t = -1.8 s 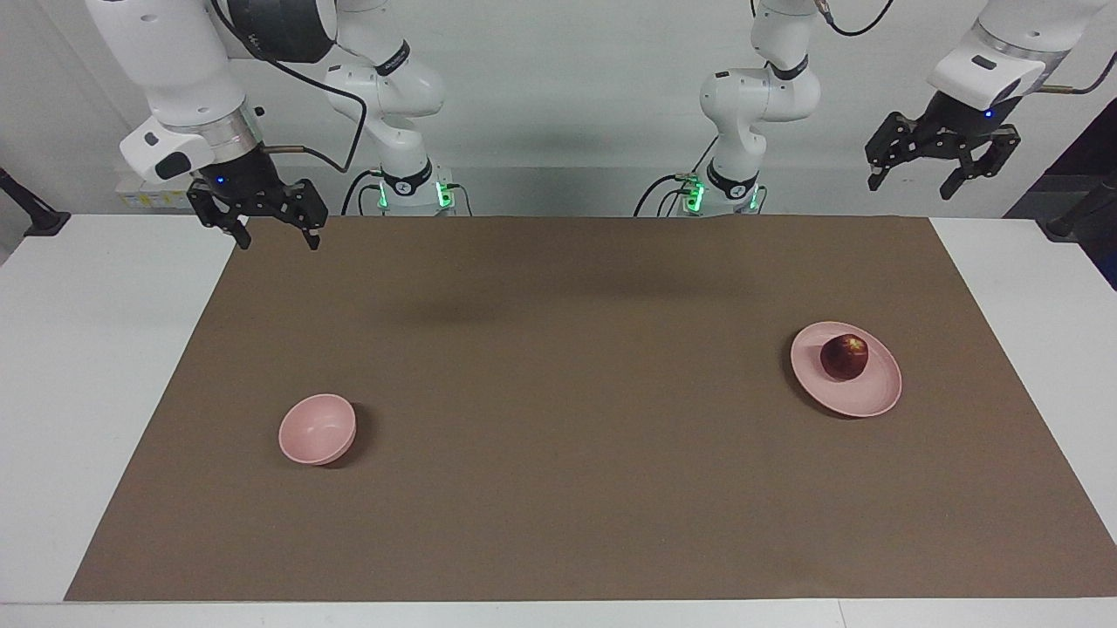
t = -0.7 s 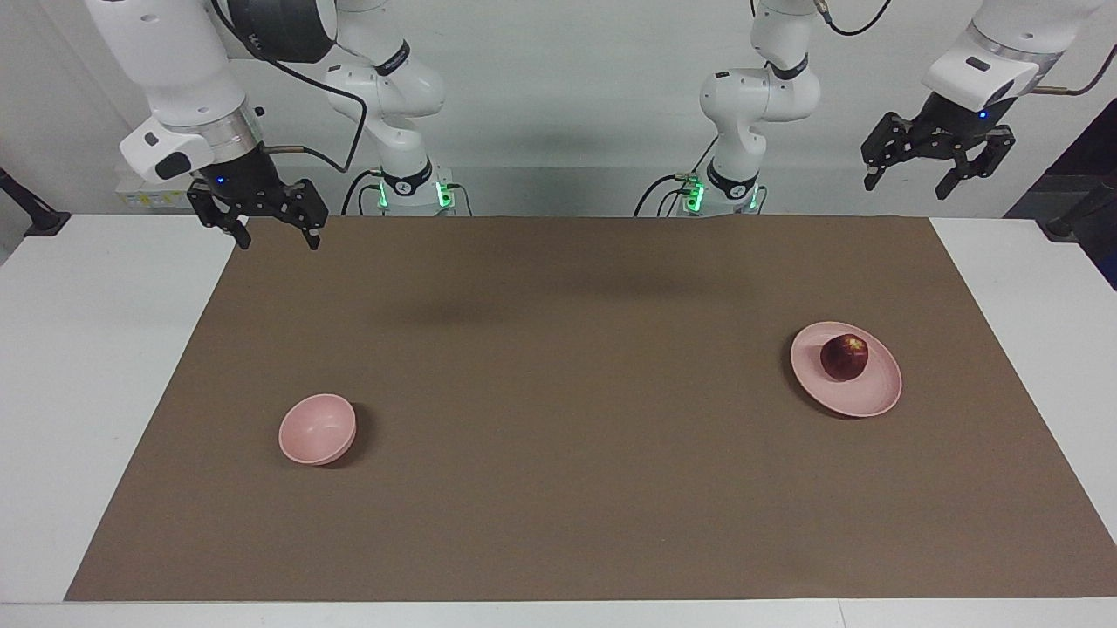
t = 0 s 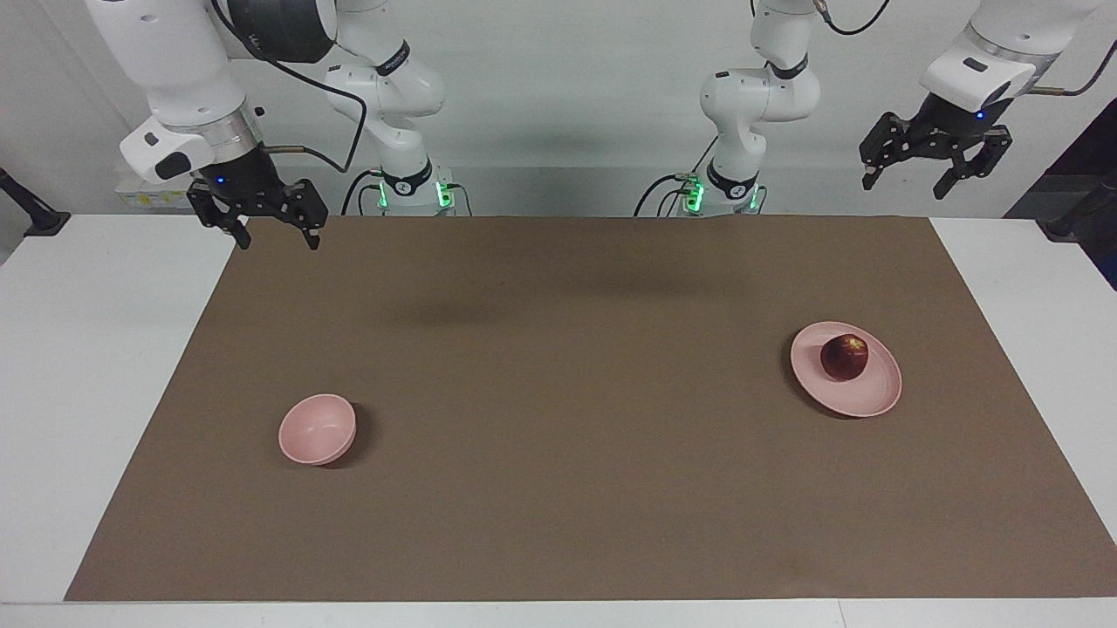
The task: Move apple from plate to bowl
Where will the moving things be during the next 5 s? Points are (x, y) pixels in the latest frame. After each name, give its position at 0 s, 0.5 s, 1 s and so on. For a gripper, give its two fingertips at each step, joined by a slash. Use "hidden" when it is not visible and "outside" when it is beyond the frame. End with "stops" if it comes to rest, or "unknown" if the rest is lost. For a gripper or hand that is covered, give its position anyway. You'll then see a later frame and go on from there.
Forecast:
robot's left gripper: (870, 185)/(936, 193) (866, 185)/(932, 193) (888, 185)/(954, 191) (896, 185)/(961, 190) (878, 232)/(940, 238) (843, 292)/(898, 297) (823, 317)/(874, 322) (831, 353)/(881, 356) (828, 354)/(872, 357) (836, 360)/(873, 362) (824, 343)/(861, 347)
robot's right gripper: (249, 244)/(313, 244) (249, 244)/(313, 244) (249, 244)/(313, 244) (249, 244)/(313, 244) (249, 244)/(313, 244) (249, 244)/(313, 244) (248, 244)/(312, 244) (257, 245)/(321, 246) (301, 267)/(360, 269) (336, 322)/(391, 322) (387, 323)/(433, 332)

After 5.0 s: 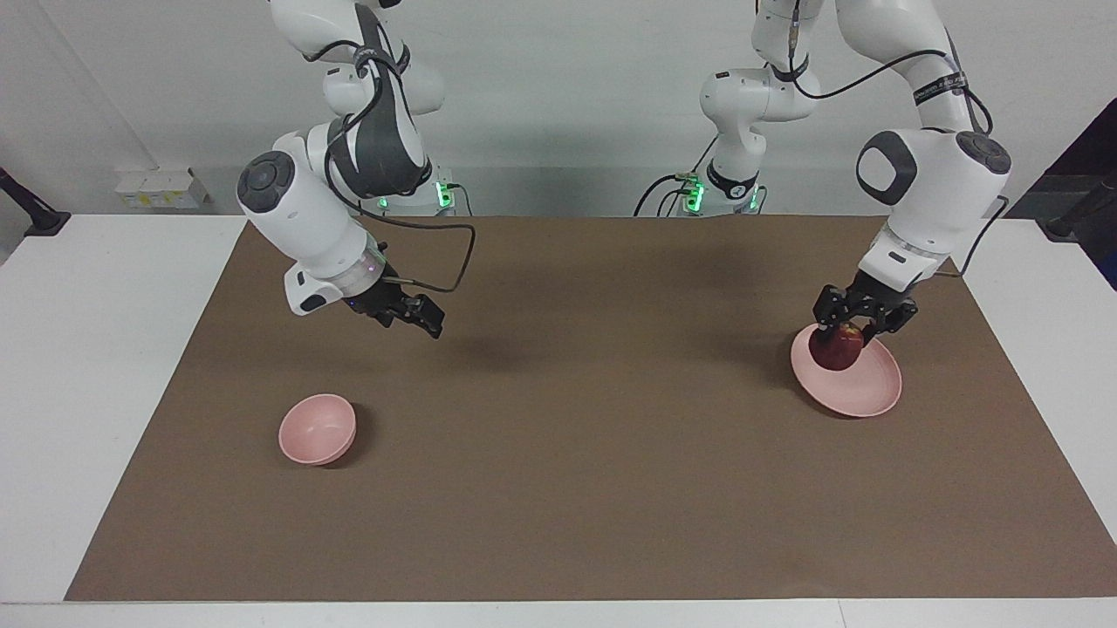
red apple: (836, 345) (755, 335) (712, 321) (661, 310) (630, 301) (613, 295) (612, 293) (611, 291) (608, 291) (580, 305) (504, 333)
robot's left gripper: (819, 340)/(856, 345) (750, 326)/(777, 337) (707, 309)/(725, 324) (663, 298)/(672, 316) (628, 286)/(639, 305) (610, 281)/(623, 300) (608, 281)/(621, 300) (605, 281)/(618, 300) (601, 272)/(624, 299) (607, 278)/(637, 305) (664, 295)/(702, 318)
robot's right gripper: (394, 323)/(438, 333) (470, 303)/(501, 328) (511, 285)/(529, 319) (556, 287)/(562, 327) (586, 288)/(589, 329) (595, 289)/(600, 329) (603, 288)/(612, 326) (610, 288)/(620, 318) (609, 288)/(620, 318) (575, 306)/(587, 334) (492, 339)/(515, 357)

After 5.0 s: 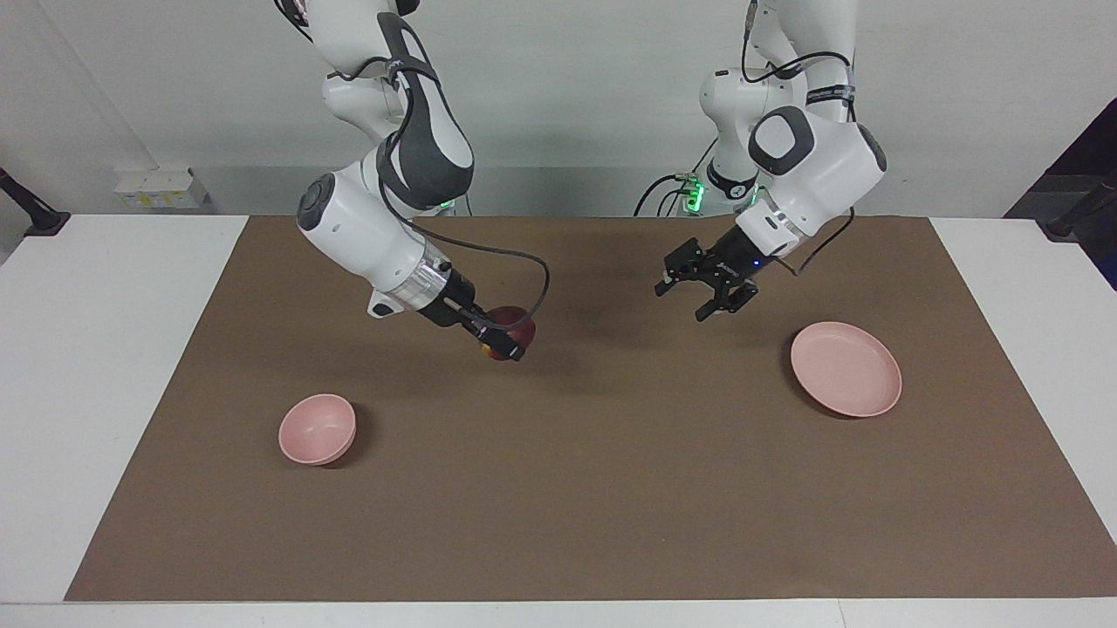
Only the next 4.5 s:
red apple: (508, 331) (427, 361) (345, 407) (328, 420) (321, 429) stops
robot's left gripper: (661, 295)/(698, 318) (750, 292)/(801, 309) (828, 232)/(892, 243) (871, 203)/(937, 209) stops
robot's right gripper: (495, 337)/(517, 356) (415, 372)/(452, 377) (330, 422)/(377, 414) (291, 445)/(339, 435) (297, 445)/(353, 433) (290, 424)/(348, 409) (271, 375)/(330, 363) (245, 285)/(308, 286) (253, 233)/(314, 234) (241, 247)/(305, 246)

